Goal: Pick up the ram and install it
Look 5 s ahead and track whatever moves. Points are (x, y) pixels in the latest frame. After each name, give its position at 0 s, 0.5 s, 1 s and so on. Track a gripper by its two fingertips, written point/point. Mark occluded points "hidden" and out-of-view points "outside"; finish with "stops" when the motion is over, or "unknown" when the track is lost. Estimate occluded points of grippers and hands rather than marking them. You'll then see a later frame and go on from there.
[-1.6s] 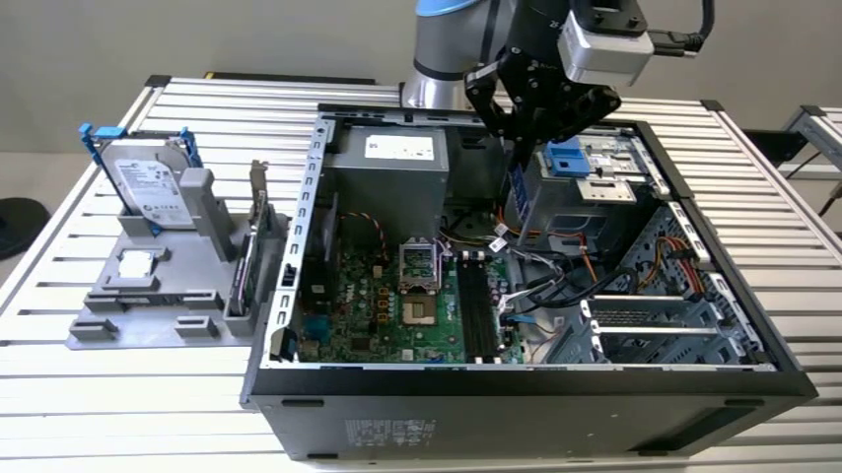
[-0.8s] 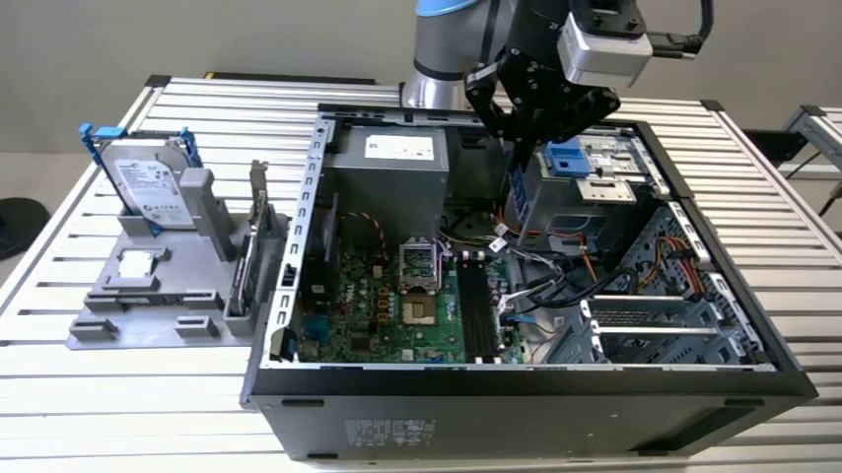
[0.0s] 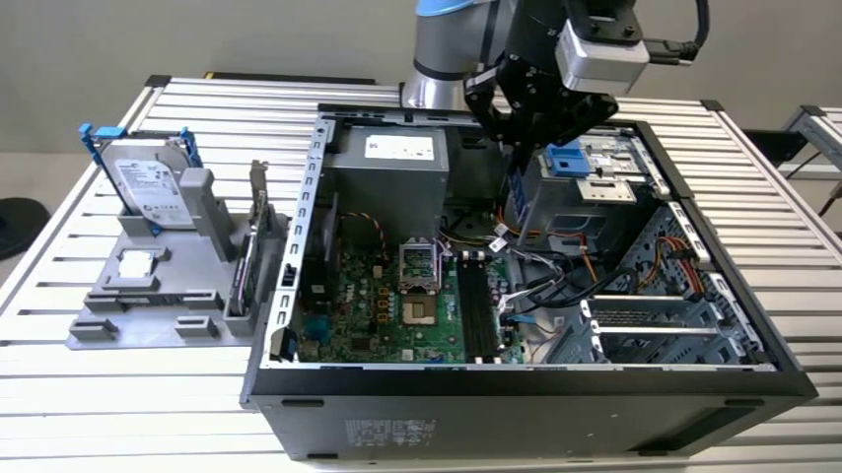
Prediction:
RAM module: (516, 191) (515, 194) (514, 197) (512, 200) (511, 204) (510, 206) (510, 209) (509, 212) (508, 215) stops
gripper: (512, 169)/(512, 169) (512, 172)/(512, 172) (511, 174)/(511, 174) (510, 177)/(510, 177) (509, 179)/(509, 179) (509, 182)/(509, 182) (508, 185)/(508, 185) (507, 188)/(507, 188) (506, 190)/(506, 190) stops

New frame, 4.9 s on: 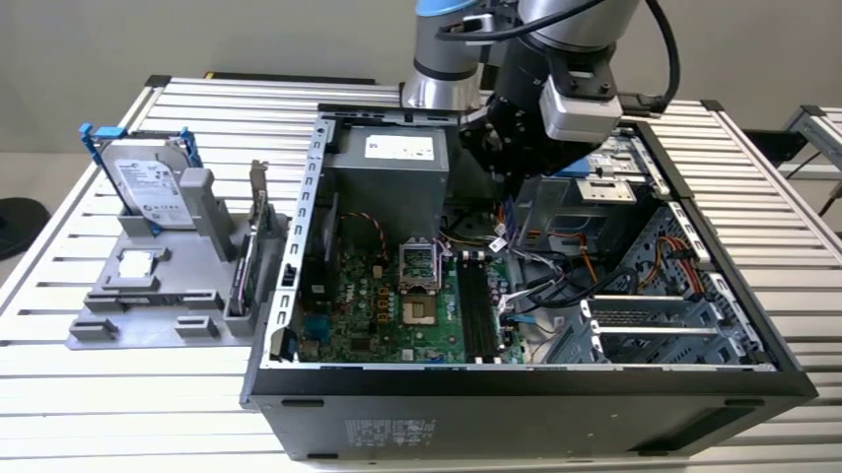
RAM module: (507, 221) (507, 224) (507, 227) (508, 231) (510, 235) (513, 241) (514, 244) (514, 246) stops
gripper: (505, 195)/(505, 195) (505, 198)/(505, 198) (505, 202)/(505, 202) (506, 206)/(506, 206) (508, 210)/(508, 210) (510, 216)/(510, 216) (511, 220)/(511, 220) (511, 223)/(511, 223) stops

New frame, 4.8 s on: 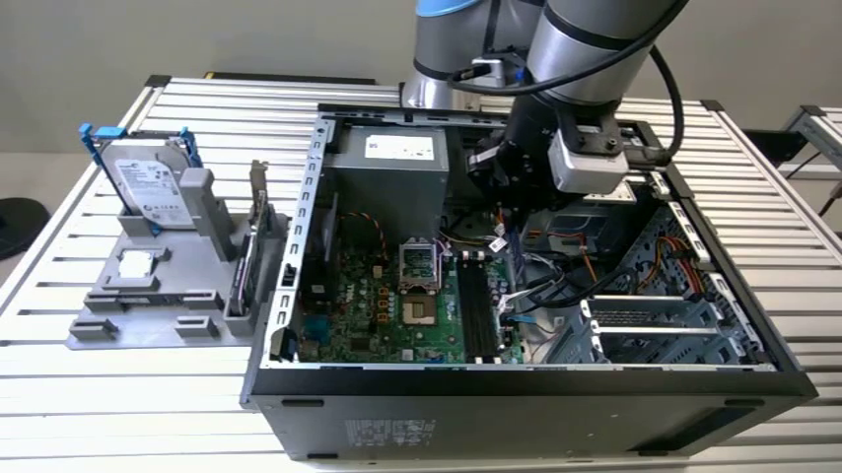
RAM module: (514, 250) (514, 253) (514, 257) (513, 260) (513, 264) (512, 268) (511, 272) (510, 276) (509, 279) stops
gripper: (511, 227)/(511, 227) (511, 231)/(511, 231) (510, 235)/(510, 235) (510, 239)/(510, 239) (509, 243)/(509, 243) (508, 247)/(508, 247) (507, 251)/(507, 251) (506, 256)/(506, 256) (506, 260)/(506, 260) (505, 264)/(505, 264) (504, 268)/(504, 268)

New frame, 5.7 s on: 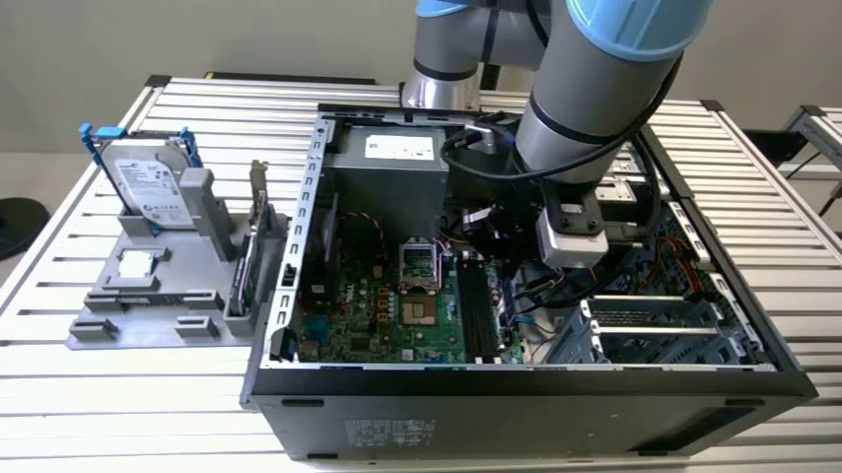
RAM module: (507, 289) (507, 293) (505, 296) (502, 299) (499, 300) stops
gripper: (504, 273)/(504, 273) (503, 278)/(503, 278) (502, 282)/(502, 282) (498, 285)/(498, 285) (495, 286)/(495, 286) stops

